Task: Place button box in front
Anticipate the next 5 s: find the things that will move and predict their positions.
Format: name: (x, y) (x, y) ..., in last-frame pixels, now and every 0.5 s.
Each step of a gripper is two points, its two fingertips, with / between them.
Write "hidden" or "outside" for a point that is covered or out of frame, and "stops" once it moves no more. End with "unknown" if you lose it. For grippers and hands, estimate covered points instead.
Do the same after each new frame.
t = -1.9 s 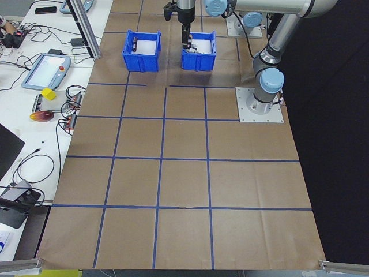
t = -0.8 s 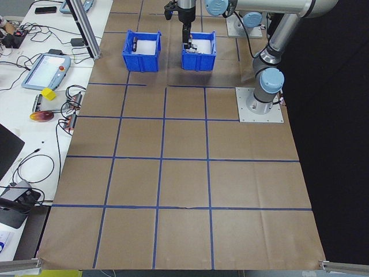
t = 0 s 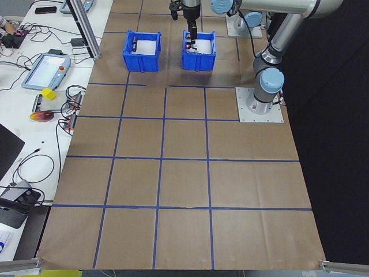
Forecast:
blue bin with dark cylinders: (142, 51) (142, 51) (142, 51) (142, 51) (142, 51) (142, 51) (142, 51) (142, 51) (142, 40) (141, 25) (141, 11)
left gripper: outside outside (150, 10)/(164, 13) (150, 24)/(165, 26) (150, 37)/(165, 38) (150, 43)/(165, 44) (151, 48)/(164, 49) (155, 46)/(160, 47) outside outside outside
right gripper: (193, 44)/(193, 39) (209, 35)/(200, 29) (220, 30)/(205, 24) (222, 33)/(207, 30) (223, 36)/(208, 35) (223, 40)/(208, 39) (222, 44)/(208, 44) (218, 45)/(209, 45) (216, 42)/(209, 42) (214, 37)/(209, 37) (213, 33)/(209, 32)

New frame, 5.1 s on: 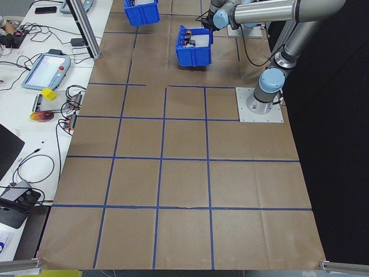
blue bin with buttons: (194, 47) (171, 43) (154, 44) (141, 49) (133, 51) stops
blue bin with dark cylinders: (141, 8) (157, 4) (167, 3) (173, 3) (177, 5) (178, 8) (179, 11) (184, 15) (188, 23) (193, 31) (196, 38)
left gripper: outside outside outside outside outside outside outside (198, 7)/(202, 8) (202, 14)/(206, 14) (207, 22)/(211, 22) (210, 29)/(215, 29)
right gripper: (213, 32)/(209, 31) (192, 28)/(188, 27) (175, 29)/(171, 28) (162, 33)/(156, 32) (157, 35)/(150, 33) (166, 34)/(156, 28) (174, 32)/(163, 23) (188, 28)/(186, 21) (194, 28)/(194, 22) (198, 29)/(198, 23) (200, 31)/(200, 26)

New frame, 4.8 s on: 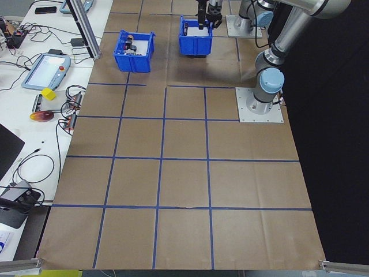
blue bin with dark cylinders: (195, 36) (197, 41) (199, 46) stops
left gripper: (210, 27)/(214, 28) (210, 32)/(216, 33) (210, 37)/(217, 38) outside outside outside outside outside outside outside outside
right gripper: (201, 29)/(201, 24) (199, 35)/(199, 29) (197, 40)/(197, 34) (196, 42)/(196, 37) (196, 42)/(196, 38) (197, 43)/(197, 38) (197, 43)/(198, 38) (198, 44)/(198, 39) (199, 45)/(199, 40) stops

